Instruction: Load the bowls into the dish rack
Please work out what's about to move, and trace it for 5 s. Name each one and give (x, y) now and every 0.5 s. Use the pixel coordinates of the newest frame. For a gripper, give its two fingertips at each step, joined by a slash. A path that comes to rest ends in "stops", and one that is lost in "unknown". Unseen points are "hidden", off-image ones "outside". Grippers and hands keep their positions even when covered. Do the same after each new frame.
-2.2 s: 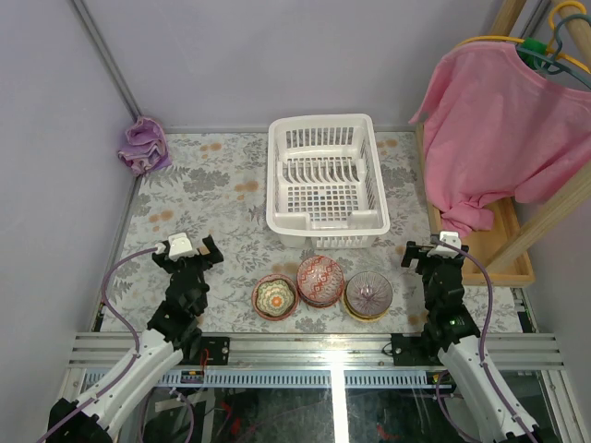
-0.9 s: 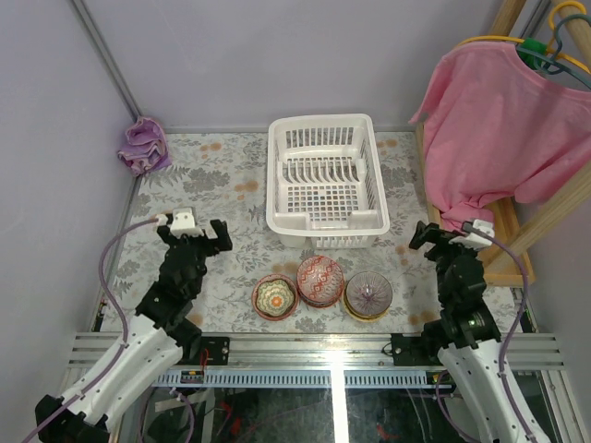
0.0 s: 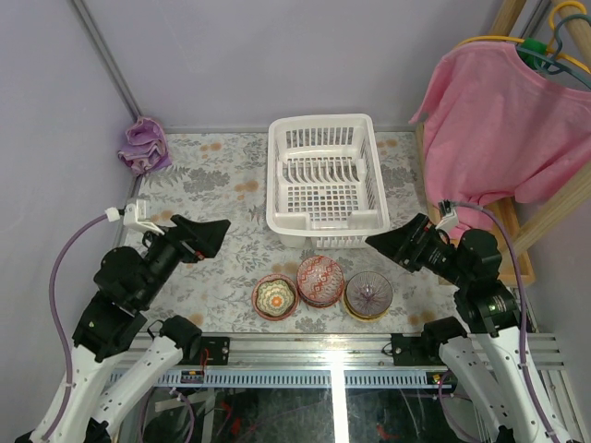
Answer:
robot's left gripper: (206, 225)/(229, 221) (234, 221)/(259, 215) (232, 220)/(259, 212) (226, 236)/(254, 230) (197, 257)/(222, 249) (196, 262)/(220, 254) stops
robot's right gripper: (367, 237)/(378, 247) (363, 226)/(380, 238) (354, 207)/(362, 217) (286, 260)/(305, 251) (256, 331)/(280, 312) (247, 324)/(273, 307) (250, 316)/(268, 305) (256, 310)/(264, 305) stops

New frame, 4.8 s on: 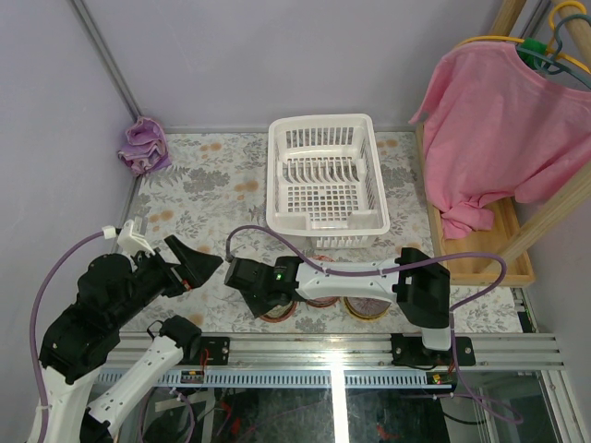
robot's left gripper: (197, 267)/(221, 258) (198, 267)/(221, 259) (198, 268)/(221, 259) (209, 275)/(234, 267) (228, 283)/(250, 275) (265, 290)/(273, 288) (283, 291)/(293, 288) (286, 293)/(293, 291) (289, 294)/(289, 294) (276, 297)/(277, 297) (279, 284)/(286, 283)
robot's right gripper: (254, 310)/(260, 306) (256, 310)/(261, 307) (259, 308)/(259, 308) (266, 297)/(274, 293) (313, 283)/(324, 279) (328, 285)/(338, 281) (339, 288)/(349, 284) (341, 291)/(350, 287) (340, 292)/(350, 288) (321, 300)/(329, 295) (315, 301)/(325, 296)

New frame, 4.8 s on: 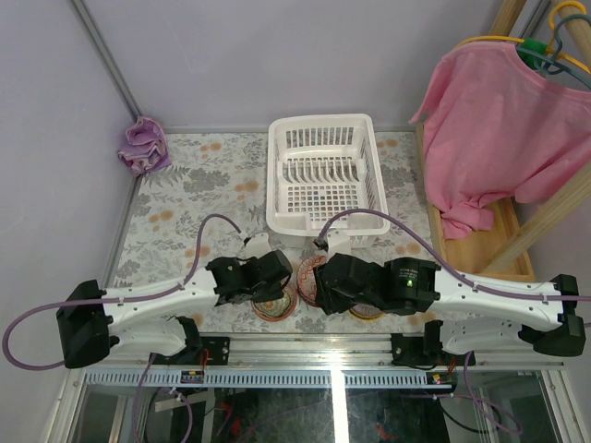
small scalloped bowl with green and orange flower pattern: (273, 299) (273, 299) (273, 299) (273, 299) hidden (273, 299) (273, 299) (273, 298) (273, 290) (304, 221) (346, 142)
robot's left gripper: (276, 292)/(281, 291) (250, 268)/(276, 260) (222, 264)/(248, 251) (214, 261)/(239, 248) (211, 262)/(235, 249) (210, 262)/(234, 248) (208, 262)/(233, 248) (207, 262)/(232, 249) (206, 262)/(230, 248) (231, 247)/(263, 235) (229, 225)/(261, 212)
robot's right gripper: (315, 301)/(325, 296) (304, 304)/(319, 296) (266, 314)/(280, 305) (248, 322)/(263, 312) (249, 319)/(262, 309) (251, 315)/(262, 307) (253, 306)/(262, 300) (256, 306)/(256, 306) (250, 297)/(250, 297) (294, 211)/(294, 211) (342, 129)/(342, 129)

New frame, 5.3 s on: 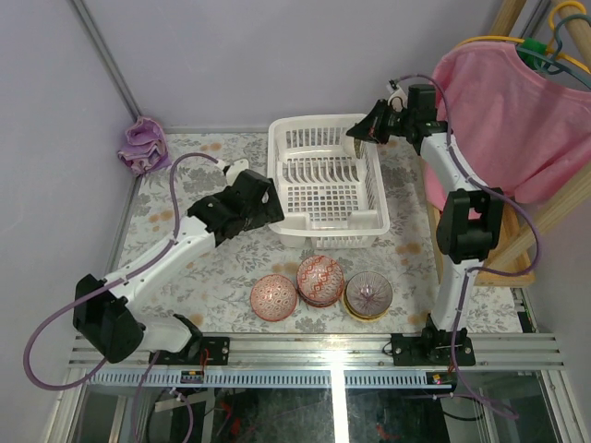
small scalloped bowl with green and orange flower pattern: (352, 140) (341, 150) (334, 162) (329, 170) (332, 168) (335, 164) (335, 165) (340, 167) (345, 168) (352, 169) (345, 167)
robot's left gripper: (246, 221)/(278, 212) (251, 218)/(273, 211) (252, 216)/(261, 214) (251, 216)/(258, 215) (250, 216)/(256, 214) (250, 215)/(256, 214) (250, 215)/(256, 214) (251, 215)/(257, 213) (250, 212)/(257, 211) (256, 191)/(263, 189) (264, 176)/(273, 173)
robot's right gripper: (347, 133)/(347, 133) (337, 129)/(337, 129) (328, 153)/(328, 153) (322, 163)/(322, 163) (329, 156)/(329, 156) (329, 154)/(329, 154) (331, 156)/(331, 156) (337, 159)/(337, 159) (343, 159)/(343, 159) (349, 160)/(349, 160) (348, 159)/(348, 159)

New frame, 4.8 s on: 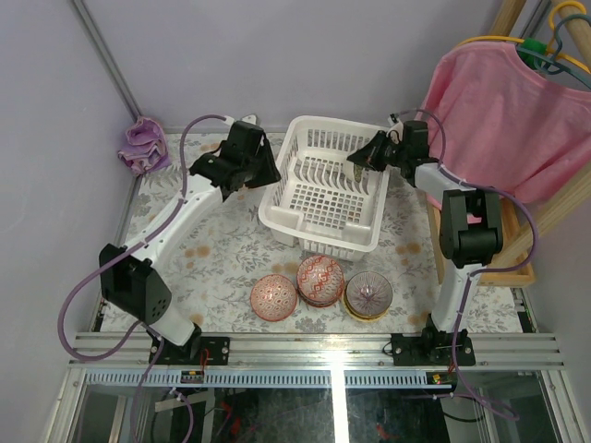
small scalloped bowl with green and orange flower pattern: (353, 168) (328, 166) (305, 167) (295, 166) (292, 163) stops
robot's left gripper: (270, 178)/(278, 175) (251, 174)/(261, 171) (259, 187)/(273, 183) (263, 191)/(272, 189) (265, 194)/(272, 192) stops
robot's right gripper: (349, 159)/(349, 159) (329, 162)/(329, 162) (298, 152)/(298, 152) (291, 150)/(291, 150) (291, 148)/(291, 148) (293, 151)/(293, 151) (290, 150)/(290, 150) (291, 153)/(291, 153) (291, 155)/(292, 155) (292, 156)/(293, 156) (294, 159)/(295, 159)

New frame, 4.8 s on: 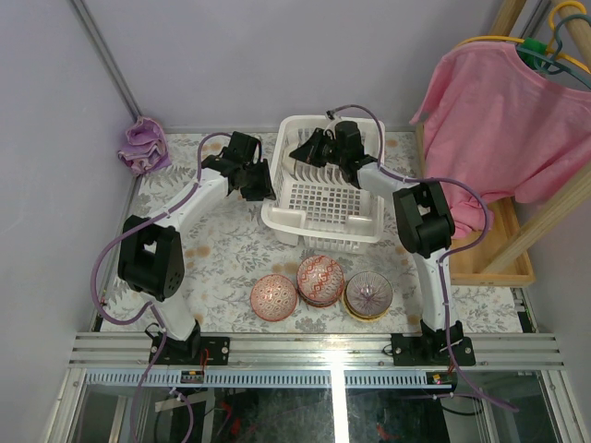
small scalloped bowl with green and orange flower pattern: (290, 162) (291, 162) (292, 162) (297, 162) (302, 162) (302, 164) (300, 165) (297, 170) stops
robot's left gripper: (269, 197)/(274, 196) (269, 197)/(274, 196) (269, 197)/(274, 196) (266, 196)/(271, 195) (268, 197)/(273, 196) (266, 197)/(273, 195) (262, 210)/(270, 208) (267, 225)/(274, 223) (259, 228)/(280, 224) (245, 200)/(276, 194) (217, 216)/(247, 210)
robot's right gripper: (293, 158)/(294, 158) (295, 159)/(296, 159) (296, 161)/(298, 162) (309, 193)/(311, 194) (308, 192)/(315, 195) (311, 189)/(325, 193) (306, 165)/(329, 173) (319, 177)/(343, 185) (334, 204)/(359, 209) (323, 252)/(347, 247) (297, 300)/(320, 285)

